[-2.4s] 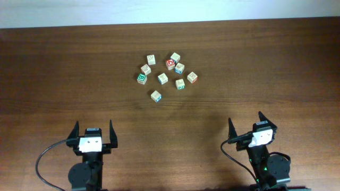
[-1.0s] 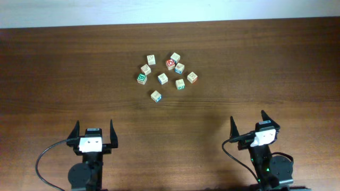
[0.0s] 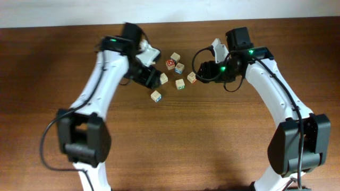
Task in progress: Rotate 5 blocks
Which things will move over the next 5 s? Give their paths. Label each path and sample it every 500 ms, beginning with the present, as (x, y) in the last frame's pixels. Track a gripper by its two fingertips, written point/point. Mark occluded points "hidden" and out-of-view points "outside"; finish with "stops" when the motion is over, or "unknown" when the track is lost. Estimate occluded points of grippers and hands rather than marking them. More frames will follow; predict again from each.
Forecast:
wooden block with blue side: (156, 96) (150, 103) (148, 108) stops
wooden block with green side: (180, 84) (180, 84) (180, 84) (181, 85) (175, 103) (160, 113) stops
wooden block with red side: (192, 77) (192, 77) (192, 78) hidden hidden hidden (194, 78) (196, 93) (199, 92) (174, 117) (174, 117)
robot's left gripper: (139, 76)/(158, 83) (149, 103)/(153, 104) (128, 81)/(147, 80) (90, 54)/(112, 47) (92, 55)/(115, 48) (95, 56)/(118, 50) stops
robot's right gripper: (196, 77)/(210, 77) (200, 78)/(214, 78) (191, 72)/(205, 72) (174, 80)/(183, 79) (172, 99)/(176, 99) (153, 95)/(164, 95) (190, 73)/(194, 71) (180, 103)/(185, 102) (194, 94)/(200, 90) (169, 107)/(181, 105) (171, 64)/(182, 66)

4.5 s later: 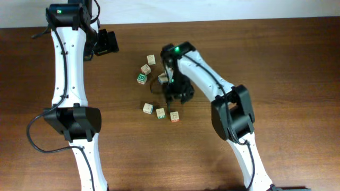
wooden picture block with blue side: hidden (178, 68) (187, 84) (187, 95) (187, 106) (187, 110) (187, 110) (187, 110) hidden hidden hidden
wooden block with blue and red sides: (163, 79) (163, 79) (163, 79) hidden hidden (215, 87) (205, 105) (201, 109) hidden hidden (201, 109)
robot's left gripper: (95, 58)/(119, 51) (95, 57)/(119, 50) (94, 58)/(118, 52) (94, 57)/(118, 50) (89, 55)/(115, 48) (89, 56)/(115, 49) (89, 57)/(115, 50) (97, 51)/(115, 48) (123, 102)/(131, 101) (143, 102)/(143, 102) (145, 110)/(145, 110)
robot's right gripper: (169, 107)/(181, 105) (171, 64)/(182, 66) (184, 85)/(189, 85) (181, 107)/(193, 105) (156, 82)/(166, 77) (203, 63)/(209, 63) (199, 108)/(204, 108) (195, 90)/(204, 91) (173, 124)/(173, 124) (174, 124)/(174, 124) (174, 121)/(175, 121)

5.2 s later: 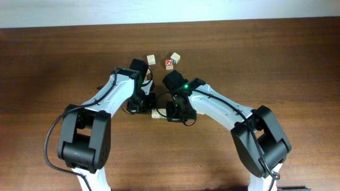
robot's left gripper: (151, 112)/(151, 112) (152, 112)/(152, 112) (153, 112)/(153, 112) (153, 112)/(153, 112) (153, 112)/(153, 112) (153, 112)/(153, 112) (154, 112)/(154, 112) (151, 112)/(151, 112) (152, 113)/(152, 113) (144, 92)/(145, 92) (138, 92)/(140, 91)
robot's right gripper: (174, 121)/(174, 121) (183, 113)/(184, 113) (176, 116)/(176, 116) (180, 115)/(181, 115) (177, 109)/(179, 109) (192, 106)/(195, 106) (177, 109)/(179, 110) (189, 108)/(190, 108) (185, 107)/(185, 107) (201, 99)/(205, 99) (201, 107)/(204, 107)

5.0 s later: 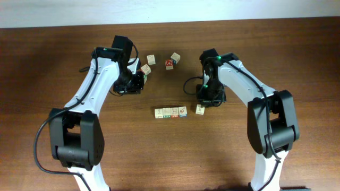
wooden block with blue side: (159, 113) (157, 113) (156, 114) (156, 114) (157, 114) (160, 115) (158, 114) (156, 111) (155, 109) (153, 108) (152, 108)
wooden block with green side: (167, 112) (165, 113) (164, 113) (164, 113) (165, 113) (168, 114) (166, 113) (163, 111) (162, 110) (160, 108) (159, 108)
wooden block with red side: (174, 112) (173, 112) (172, 112) (172, 112) (173, 113) (175, 113) (173, 113) (171, 112) (170, 111) (168, 109) (167, 108)
wooden picture block with blue side: (183, 111) (181, 112) (180, 112) (180, 112) (180, 112) (183, 112) (181, 112) (179, 112) (178, 111) (175, 108) (173, 107)
wooden block with blue and red sides: (200, 109) (193, 111) (188, 112) (188, 112) (188, 112) (191, 112) (189, 113) (187, 113) (185, 113) (183, 110) (181, 108)
robot's left gripper: (138, 91)/(140, 91) (138, 92)/(139, 92) (125, 79)/(125, 79) (140, 108)/(140, 108) (149, 110)/(149, 110) (154, 113)/(154, 113) (152, 113)/(152, 113) (150, 110)/(150, 110) (150, 107)/(150, 107) (148, 106)/(148, 106) (145, 107)/(145, 107)
robot's right gripper: (202, 107)/(205, 107) (187, 108)/(193, 108) (201, 75)/(201, 75) (201, 107)/(201, 107) (195, 109)/(195, 109) (194, 109)/(194, 109) (193, 113)/(193, 113) (191, 114)/(191, 114) (191, 114)/(191, 114) (188, 110)/(188, 110) (184, 107)/(184, 107)

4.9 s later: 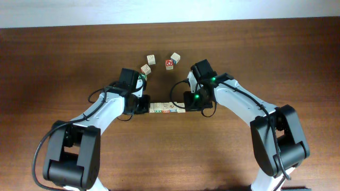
wooden block with blue side: (151, 108) (158, 108) (159, 109) (159, 107) stops
wooden block with green side: (158, 108) (165, 108) (167, 108) (167, 107) stops
wooden block with red side: (166, 108) (173, 107) (175, 108) hidden (175, 109) stops
wooden picture block with blue side: (173, 107) hidden (182, 106) hidden hidden (188, 103) (188, 103) (183, 103) hidden hidden hidden
wooden block with blue and red sides: (181, 108) hidden hidden hidden (190, 120) (194, 118) (199, 111) stops
robot's left gripper: (146, 107)/(146, 107) (153, 109)/(153, 109) stops
robot's right gripper: (185, 108)/(185, 108) (169, 108)/(169, 108) (178, 104)/(178, 104) (177, 107)/(178, 107) (185, 105)/(191, 104) (189, 119)/(189, 119) (196, 101)/(196, 101) (187, 106)/(187, 107) (180, 110)/(180, 110) stops

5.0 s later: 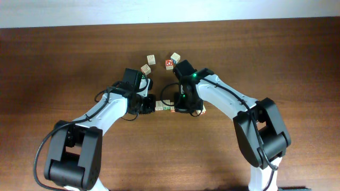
wooden block with blue and red sides: (201, 110) (201, 110) (201, 110) (201, 110) (201, 110) (201, 110) (201, 110) (200, 110) (197, 107) (190, 103) (188, 101)
robot's left gripper: (153, 106)/(153, 106) (153, 107)/(153, 107) (152, 107)/(152, 107) (143, 103)/(143, 103) stops
robot's right gripper: (181, 112)/(181, 112) (175, 113)/(175, 113) (177, 100)/(177, 100) (179, 91)/(181, 91) (180, 91)/(180, 91) (180, 94)/(180, 94) (180, 96)/(180, 96) (199, 100)/(204, 100) (202, 108)/(202, 108) (193, 102)/(194, 102) (186, 102)/(193, 102)

